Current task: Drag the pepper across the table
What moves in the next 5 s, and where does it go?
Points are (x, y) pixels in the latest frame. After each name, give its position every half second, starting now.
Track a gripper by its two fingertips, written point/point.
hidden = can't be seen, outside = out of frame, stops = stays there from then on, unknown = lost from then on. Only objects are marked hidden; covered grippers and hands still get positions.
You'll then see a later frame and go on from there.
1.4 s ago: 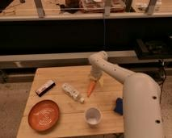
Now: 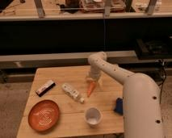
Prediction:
orange pepper: (91, 88) (90, 89) (90, 89) (90, 90) (91, 91) (93, 92) (94, 93) (96, 94) (97, 94) (98, 94) (99, 93)
robot's right gripper: (98, 87)/(86, 79) (95, 87)/(85, 82) (90, 85)/(89, 84) (90, 85)/(89, 84) (93, 86)/(89, 84) (93, 86)/(92, 86) (96, 88)/(95, 87) (96, 88)/(95, 88) (97, 89)/(96, 88) (98, 89)/(97, 89) (100, 89)/(99, 88)

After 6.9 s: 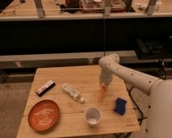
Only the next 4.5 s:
orange pepper: (103, 92) (103, 93) (103, 94) (107, 92) (109, 92) (111, 91) (114, 91) (115, 91) stops
robot's right gripper: (103, 87)/(102, 87) (103, 89)/(102, 89) (104, 88)/(103, 88) (107, 87)/(106, 87) (110, 87)/(109, 86) (112, 87)/(111, 86) (115, 87)/(114, 86) (117, 87)/(116, 86) stops

